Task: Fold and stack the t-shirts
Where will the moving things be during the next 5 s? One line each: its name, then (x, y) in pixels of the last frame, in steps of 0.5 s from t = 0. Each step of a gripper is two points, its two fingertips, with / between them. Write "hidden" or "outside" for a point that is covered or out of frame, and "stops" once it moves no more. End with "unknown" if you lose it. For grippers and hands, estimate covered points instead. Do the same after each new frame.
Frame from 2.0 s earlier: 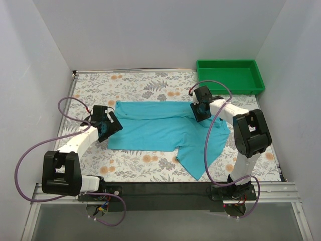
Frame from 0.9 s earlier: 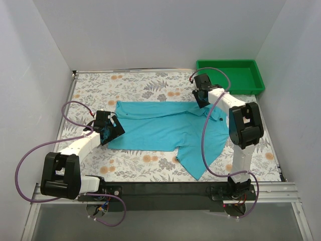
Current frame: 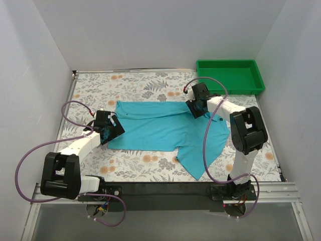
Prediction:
robot's left gripper: (110, 139)/(122, 132) (110, 139)/(122, 132) (110, 139)/(122, 132) (109, 139)/(122, 132) (110, 139)/(123, 132) (119, 129)/(132, 122) (118, 132)/(131, 125) (117, 133)/(130, 127) stops
robot's right gripper: (195, 116)/(199, 113) (197, 114)/(199, 112) (199, 116)/(199, 115) (197, 120)/(197, 120) (191, 124)/(196, 123) (217, 115)/(220, 116) (217, 117)/(221, 118) (214, 117)/(217, 118) (216, 120)/(216, 120) (219, 118)/(219, 118) (216, 122)/(217, 122)

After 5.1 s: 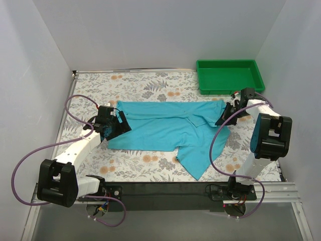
robot's left gripper: (117, 135)/(130, 129) (118, 136)/(131, 130) (118, 136)/(131, 130) (117, 137)/(130, 131) (117, 137)/(130, 131) (116, 137)/(130, 131) (116, 137)/(129, 131) (116, 138)/(129, 131) (116, 138)/(129, 132) (113, 140)/(124, 133) (112, 145)/(116, 142)
robot's right gripper: (216, 124)/(216, 125) (211, 129)/(215, 131) (194, 118)/(199, 117) (194, 122)/(197, 121) (194, 125)/(197, 124) (193, 125)/(196, 124) (196, 125)/(197, 125) (191, 120)/(191, 120) (184, 124)/(188, 123) (207, 126)/(212, 127) (215, 135)/(221, 138)

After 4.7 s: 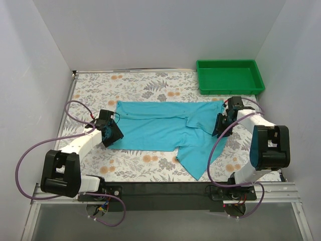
robot's left gripper: (112, 143)/(121, 138) (111, 146)/(114, 143) (108, 128)/(117, 119) (112, 119)/(118, 113) (114, 121)/(116, 118) (109, 122)/(114, 117) (114, 101)/(118, 96) (118, 106)/(122, 102) (119, 105)/(122, 102) (117, 106)/(123, 100) (102, 122)/(114, 112)
robot's right gripper: (212, 135)/(217, 136) (217, 136)/(223, 139) (220, 117)/(227, 120) (216, 117)/(222, 121) (215, 118)/(222, 121) (217, 113)/(223, 116) (220, 100)/(224, 103) (218, 102)/(220, 103) (224, 103)/(225, 103) (223, 101)/(226, 104) (223, 116)/(231, 119)

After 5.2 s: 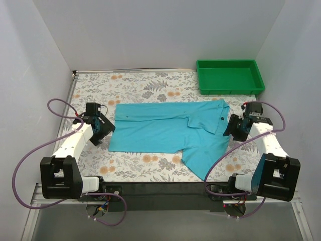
turquoise t-shirt: (176, 132) (176, 132) (176, 132) (176, 132) (176, 131) (175, 127) (175, 122) stops
robot's left gripper: (102, 142)/(112, 131) (106, 153)/(115, 145) (110, 150)/(112, 148) (110, 150)/(111, 149) (108, 149)/(110, 148) (108, 137)/(109, 135) (109, 127)/(111, 126) (111, 123)/(113, 122) (107, 124)/(116, 118) (102, 127)/(113, 119) (102, 129)/(113, 122)
robot's right gripper: (224, 135)/(232, 139) (223, 144)/(232, 147) (222, 148)/(230, 151) (222, 150)/(227, 153) (225, 152)/(225, 153) (229, 134)/(229, 134) (227, 122)/(227, 123) (227, 121)/(227, 122) (224, 120)/(230, 123) (214, 145)/(221, 147) (212, 149)/(216, 150)

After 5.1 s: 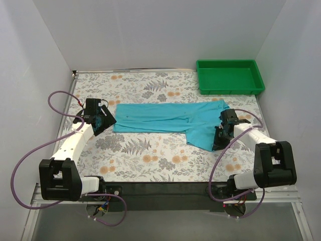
robot's left gripper: (102, 130)/(113, 123) (104, 131)/(114, 124) (106, 133)/(117, 126) (111, 132)/(121, 126) (114, 130)/(122, 124) (116, 129)/(123, 125) (116, 130)/(123, 126) (116, 131)/(122, 128) (116, 132)/(121, 129) (116, 132)/(120, 130) (112, 138)/(120, 133)
robot's right gripper: (213, 149)/(214, 149) (211, 115)/(211, 115) (205, 92)/(205, 92) (211, 99)/(211, 99) (215, 107)/(222, 109) (222, 117)/(228, 120) (222, 120)/(224, 121) (223, 120)/(227, 122) (228, 127)/(228, 127) (231, 134)/(232, 134) (231, 134)/(233, 136)

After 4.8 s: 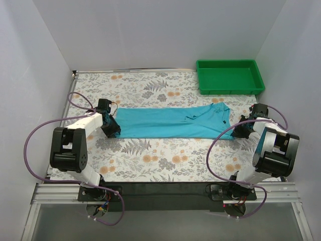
robot's left gripper: (114, 137)/(119, 134) (110, 129)/(121, 122) (116, 127)/(125, 120) (116, 133)/(126, 126) (115, 132)/(125, 126) (117, 133)/(127, 127) stops
robot's right gripper: (232, 135)/(232, 135) (229, 119)/(235, 122) (203, 113)/(208, 115) (207, 104)/(213, 106) (209, 102)/(213, 103) (211, 103)/(211, 104) (215, 100)/(215, 100) (214, 121)/(215, 121) (208, 123)/(213, 124) (191, 117)/(196, 116) (191, 120)/(192, 119)

